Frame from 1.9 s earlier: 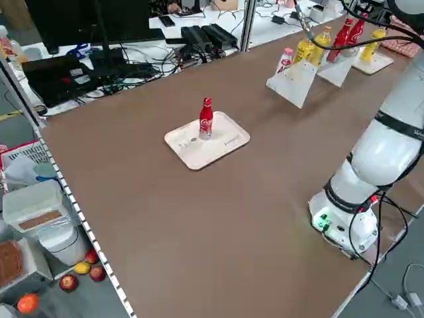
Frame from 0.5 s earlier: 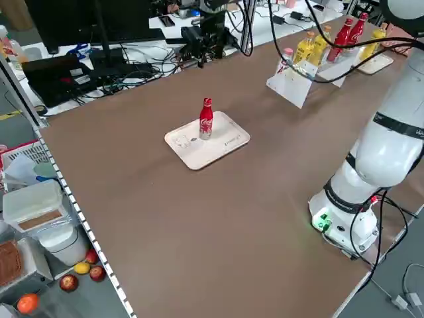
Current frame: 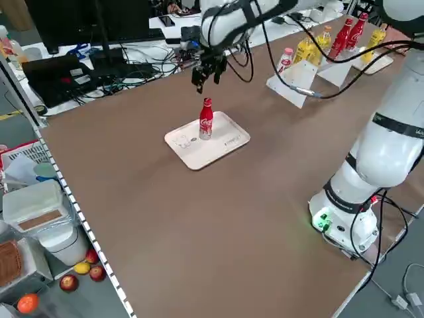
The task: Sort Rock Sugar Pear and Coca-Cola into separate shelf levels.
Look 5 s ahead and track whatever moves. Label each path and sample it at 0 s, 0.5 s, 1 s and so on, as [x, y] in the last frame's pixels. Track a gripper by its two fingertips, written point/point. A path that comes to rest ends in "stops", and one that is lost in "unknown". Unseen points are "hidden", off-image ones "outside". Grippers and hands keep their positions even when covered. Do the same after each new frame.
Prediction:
red Coca-Cola bottle: [206, 120] [206, 120] [206, 120] [214, 107] [233, 74] [252, 41] [282, 35] [312, 28] [316, 36] stops
yellow pear drink bottle: [373, 44] [373, 44] [373, 44] [373, 44] [373, 44] [373, 44] [373, 44] [373, 44] [372, 44] [371, 41] [370, 32]
left black gripper: [199, 93]/[217, 83] [201, 97]/[214, 90] [202, 102]/[212, 97] [212, 90]/[218, 86] [233, 53]/[239, 49] [254, 16]/[260, 13] [285, 10]/[291, 7] [316, 5]/[323, 2] [321, 13]/[327, 10] [323, 18]/[329, 15] [322, 17]/[328, 14]
right black gripper: [380, 28]/[388, 24] [380, 28]/[387, 25] [380, 29]/[387, 25] [380, 29]/[386, 26] [380, 29]/[386, 26] [380, 29]/[386, 26] [380, 29]/[386, 26] [380, 28]/[386, 25] [379, 28]/[386, 25] [378, 24]/[385, 21] [377, 15]/[384, 12]

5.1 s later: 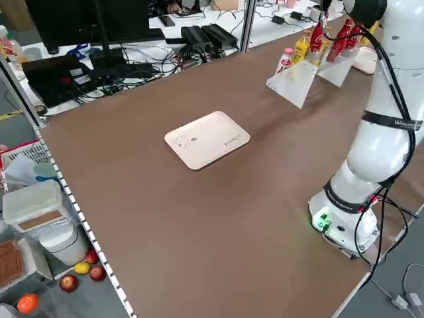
red Coca-Cola bottle: [317, 39] [320, 40] [321, 42] [322, 44] [324, 45] [324, 46] [323, 45] [322, 45] stops
yellow pear drink bottle: [370, 30] hidden hidden [339, 29] [339, 29] [338, 29] [338, 29] [337, 30] [335, 34] [333, 39] [332, 42]
left black gripper: [322, 17]/[328, 14] [326, 18]/[332, 15] [328, 20]/[334, 17] [330, 22]/[336, 19] [331, 23]/[337, 20] [331, 23]/[337, 21] [329, 23]/[335, 21] [328, 23]/[334, 21] [326, 25]/[332, 22] stops
right black gripper: [377, 13]/[384, 10] [358, 10]/[365, 7] [351, 11]/[358, 8] [345, 12]/[352, 9] [345, 11]/[351, 8] [344, 12]/[351, 8] [344, 12]/[350, 9] [343, 12]/[350, 9] [341, 16]/[348, 13] [339, 22]/[346, 19] [338, 25]/[345, 21]

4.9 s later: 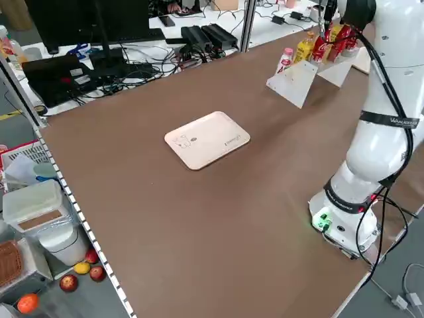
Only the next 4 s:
right black gripper: [339, 25]/[345, 21] [337, 26]/[346, 22] [337, 21]/[348, 16] [337, 16]/[350, 11] outside outside outside outside outside

